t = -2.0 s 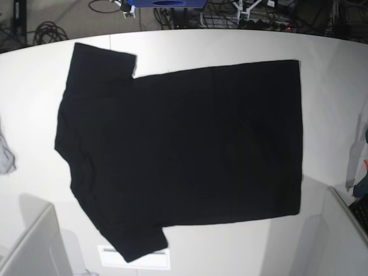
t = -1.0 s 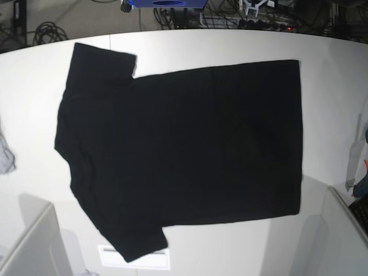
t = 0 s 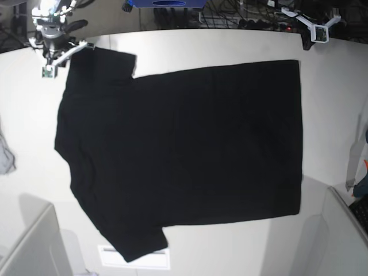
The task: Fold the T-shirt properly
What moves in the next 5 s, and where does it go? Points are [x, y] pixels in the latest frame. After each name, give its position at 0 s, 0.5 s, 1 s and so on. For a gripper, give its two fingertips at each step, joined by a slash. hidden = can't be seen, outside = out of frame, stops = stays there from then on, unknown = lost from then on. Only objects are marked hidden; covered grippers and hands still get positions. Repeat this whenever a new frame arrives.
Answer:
black T-shirt: [176, 147] [176, 147] [176, 147] [176, 147] [176, 147] [176, 147] [176, 144] [179, 130] [179, 125] [179, 136] [180, 150]
robot's left gripper: [304, 48]/[304, 48] [306, 55]/[306, 55] [321, 60]/[305, 64] [319, 57]/[302, 60] [317, 55]/[300, 59] [311, 67]/[293, 73] [291, 71]/[280, 74] [311, 71]/[310, 71] [308, 70]/[308, 70] [305, 102]/[305, 102] [311, 125]/[310, 126]
robot's right gripper: [60, 68]/[59, 68] [56, 77]/[35, 73] [70, 77]/[50, 73] [70, 78]/[50, 74] [77, 84]/[68, 82] [75, 84]/[75, 84] [76, 85]/[75, 84] [67, 68]/[66, 68] [67, 71]/[67, 71] [66, 105]/[65, 104] [71, 128]/[71, 128]

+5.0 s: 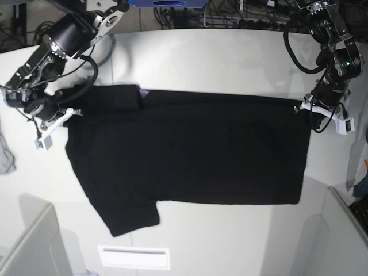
black T-shirt: [180, 150] [180, 151] [180, 151] [180, 151] [180, 151] [182, 142] [188, 120] [191, 106] stops
robot's left gripper: [311, 125]/[310, 126] [307, 130]/[307, 131] [321, 132]/[306, 138] [333, 95]/[315, 107] [314, 105]/[303, 112] [312, 101]/[311, 102] [320, 68]/[319, 69] [320, 59]/[320, 59] [355, 53]/[332, 64] [333, 98]/[333, 98] [350, 97]/[350, 97]
robot's right gripper: [71, 128]/[71, 128] [83, 139]/[83, 139] [82, 137]/[69, 133] [73, 101]/[61, 95] [73, 101]/[66, 92] [69, 94]/[68, 94] [68, 65]/[68, 64] [71, 53]/[71, 53] [56, 58]/[46, 50] [87, 171]/[76, 166] [110, 182]/[97, 178]

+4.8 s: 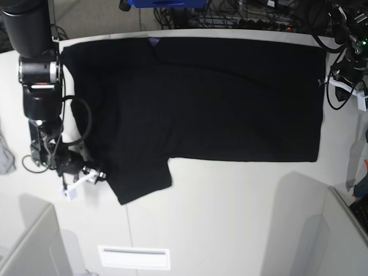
black T-shirt: [191, 105] [191, 105] [191, 105] [191, 105] [194, 107] [198, 108] [201, 105] [204, 98] [204, 90] [205, 83] [206, 80]
robot's left gripper: [339, 100]/[339, 100] [354, 100]/[354, 100] [353, 142]/[329, 149] [328, 151]/[303, 155] [318, 156]/[295, 160] [308, 157]/[307, 157] [325, 150]/[323, 150] [325, 143]/[323, 143] [328, 133]/[327, 133] [332, 111]/[331, 111] [322, 96]/[321, 95]
robot's right gripper: [103, 180]/[91, 174] [108, 178]/[102, 176] [106, 177]/[105, 177] [111, 179]/[111, 179] [112, 176]/[112, 176] [112, 178]/[111, 178] [105, 175]/[105, 174] [97, 156]/[97, 156] [101, 139]/[101, 139] [101, 106]/[101, 106] [105, 98]/[105, 98]

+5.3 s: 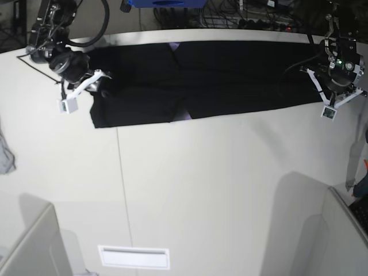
black T-shirt: [206, 80] [206, 80] [206, 84] [206, 94] [200, 101] [195, 107] [201, 108] [207, 108] [200, 108] [183, 108] [180, 108]
robot's left gripper: [330, 96]/[320, 92] [346, 91]/[345, 91] [327, 70]/[326, 70] [320, 95]/[320, 95] [349, 113]/[349, 113] [348, 100]/[322, 100] [322, 103]/[310, 103] [326, 113]/[325, 113] [295, 118]/[294, 117] [220, 127]/[218, 127] [208, 121]/[207, 120]
robot's right gripper: [111, 100]/[100, 98] [110, 107]/[99, 106] [122, 98]/[121, 98] [108, 112]/[108, 112] [93, 121]/[93, 121] [102, 123]/[102, 123] [105, 116]/[105, 116] [110, 111]/[110, 111] stops

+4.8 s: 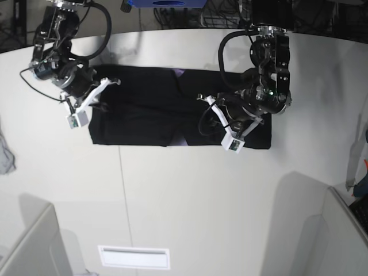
black T-shirt: [180, 108] [179, 108] [179, 108] [179, 107] [179, 107] [179, 107] [175, 106] [175, 106] [175, 106] [175, 106] [167, 107]
robot's left gripper: [209, 122]/[207, 122] [203, 117]/[201, 116] [202, 118]/[201, 118] [197, 119]/[174, 107] [244, 134]/[244, 134] [245, 127]/[245, 127] [261, 125]/[261, 125] [318, 120]/[318, 120] [329, 106]/[329, 106] [310, 106]/[310, 106] [275, 115]/[275, 115]
robot's right gripper: [111, 113]/[110, 113] [111, 113]/[110, 113] [111, 113]/[110, 113] [111, 113]/[111, 113] [111, 114]/[111, 114] [111, 116]/[111, 116] [110, 116]/[110, 116] [111, 113]/[100, 114] [97, 115]/[82, 112] [106, 115]/[92, 113] [106, 112]/[105, 112]

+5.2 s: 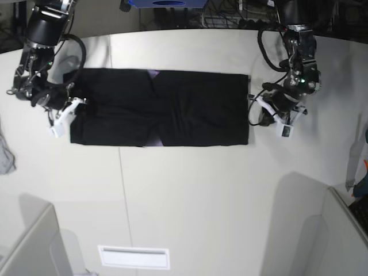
black T-shirt: [159, 108] [162, 116] [187, 112] [191, 113] [194, 113] [195, 113] [197, 114] [197, 114] [196, 114] stops
robot's left gripper: [258, 121]/[258, 121] [232, 124]/[232, 124] [249, 120]/[248, 120] [249, 118]/[249, 118] [249, 117]/[249, 117] [296, 104]/[296, 104] [313, 101]/[313, 101] [313, 101]/[313, 101] [299, 110]/[299, 110] [259, 131]/[232, 126] [230, 120]/[215, 123]
robot's right gripper: [92, 115]/[91, 114] [114, 132]/[113, 132] [176, 121]/[174, 121] [188, 132]/[186, 132] [200, 131]/[198, 131] [202, 132]/[200, 131] [228, 128]/[213, 127] [257, 119]/[241, 122] [192, 138]/[192, 138] [156, 129]/[155, 129] [134, 129]/[134, 129]

